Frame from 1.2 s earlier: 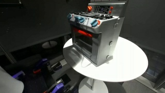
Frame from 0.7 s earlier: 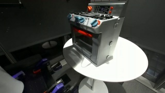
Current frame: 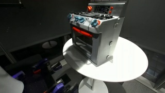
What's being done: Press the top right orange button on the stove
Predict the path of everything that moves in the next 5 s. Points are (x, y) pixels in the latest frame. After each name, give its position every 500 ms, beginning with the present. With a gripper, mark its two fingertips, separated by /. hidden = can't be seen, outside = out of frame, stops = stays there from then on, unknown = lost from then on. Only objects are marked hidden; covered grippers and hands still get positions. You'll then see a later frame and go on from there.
black robot gripper: outside outside outside outside (108, 6)/(116, 6) (110, 7)/(118, 7) (110, 7)/(118, 7) (108, 7)/(116, 7) (107, 7)/(115, 7) (101, 4)/(109, 5) outside

